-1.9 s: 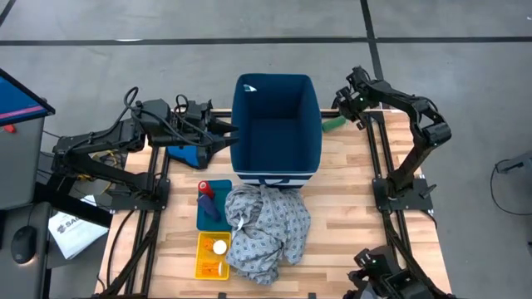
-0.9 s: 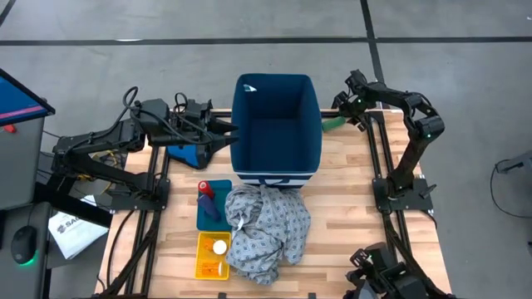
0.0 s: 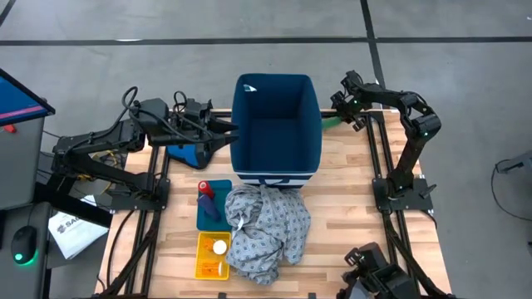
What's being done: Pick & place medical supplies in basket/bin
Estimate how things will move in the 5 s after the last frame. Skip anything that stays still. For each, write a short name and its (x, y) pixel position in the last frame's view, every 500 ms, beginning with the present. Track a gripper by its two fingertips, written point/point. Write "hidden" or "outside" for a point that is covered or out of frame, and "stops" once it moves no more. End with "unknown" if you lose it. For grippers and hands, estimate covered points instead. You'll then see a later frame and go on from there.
green thread spool: (330, 123) (327, 124) (338, 116) (343, 112) (325, 122) (302, 125) (293, 130) (291, 130) (284, 126) (264, 127) (215, 160)
robot's left gripper: (239, 127)/(240, 136) (240, 130)/(240, 138) (240, 138)/(239, 148) (235, 145)/(232, 157) (258, 132)/(259, 155) (283, 128)/(286, 150) (286, 123)/(290, 144) (287, 127)/(290, 143) (287, 130)/(289, 137) (264, 124)/(266, 131) (211, 155)/(211, 161)
robot's right gripper: (336, 118)/(339, 121) (338, 123)/(338, 123) (354, 118)/(354, 118) (361, 108)/(361, 108) (341, 114)/(341, 114) (314, 116)/(314, 116) (305, 118)/(305, 118) (304, 120)/(304, 120) (304, 119)/(304, 120) (310, 112)/(312, 114) (310, 113)/(312, 115)

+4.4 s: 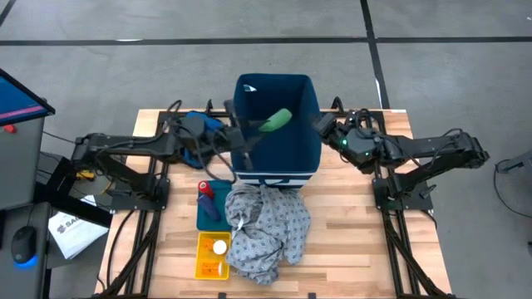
green thread spool: (275, 121) (219, 150) (202, 200) (210, 198) (218, 196) (221, 192) stops
robot's left gripper: (272, 123)/(274, 129) (217, 145)/(218, 151) (204, 196)/(204, 201) (216, 196)/(217, 200) (220, 192)/(222, 196) (215, 183)/(221, 194) (202, 163)/(206, 171) (209, 174)/(209, 175) (207, 166)/(206, 174) (201, 151)/(202, 164) (203, 159)/(201, 172)
robot's right gripper: (308, 114)/(310, 116) (310, 112)/(312, 115) (309, 114)/(310, 116) (308, 115)/(310, 117) (307, 116)/(309, 119) (307, 117)/(309, 119) (307, 118)/(309, 120) (307, 121)/(309, 123) (299, 156)/(302, 155) (272, 204)/(276, 200) (266, 236)/(275, 224)

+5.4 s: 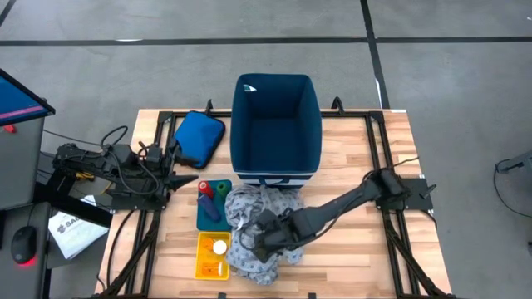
grey patterned hospital gown: (266, 232) (270, 236) (277, 236) (278, 229) (282, 181) (286, 109) (279, 98) (280, 117) (275, 129) (274, 137) (274, 138)
robot's left gripper: (203, 163)/(201, 176) (203, 169)/(199, 181) (203, 170)/(199, 183) (203, 170)/(198, 182) (203, 166)/(198, 178) (204, 154)/(202, 166) (199, 141)/(199, 154) (203, 139)/(205, 150) (205, 138)/(207, 150) (205, 138)/(206, 149) (200, 132)/(203, 143)
robot's right gripper: (261, 241)/(271, 230) (262, 253)/(268, 248) (281, 251)/(281, 251) (287, 236)/(287, 236) (290, 182)/(290, 182) (294, 98)/(295, 98) (287, 84)/(287, 84) (275, 108)/(275, 108) (264, 127)/(264, 127) (272, 131)/(272, 131) (262, 129)/(269, 120)

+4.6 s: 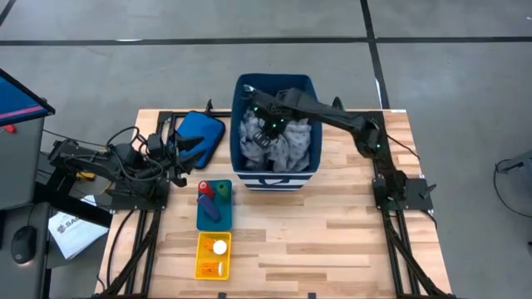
robot's left gripper: (205, 138)/(206, 149) (200, 132)/(203, 143) (222, 153)/(223, 163) (196, 166)/(196, 166) (202, 174)/(202, 174) (209, 180)/(209, 180) (213, 182)/(213, 182) stops
robot's right gripper: (269, 133)/(269, 133) (263, 125)/(272, 115) (271, 123)/(280, 110) (284, 133)/(298, 122) (293, 136)/(307, 129) (300, 143)/(314, 134) (309, 146)/(320, 131) (351, 150)/(353, 128) (370, 170)/(365, 144) (331, 182)/(325, 161) (326, 175)/(325, 160)

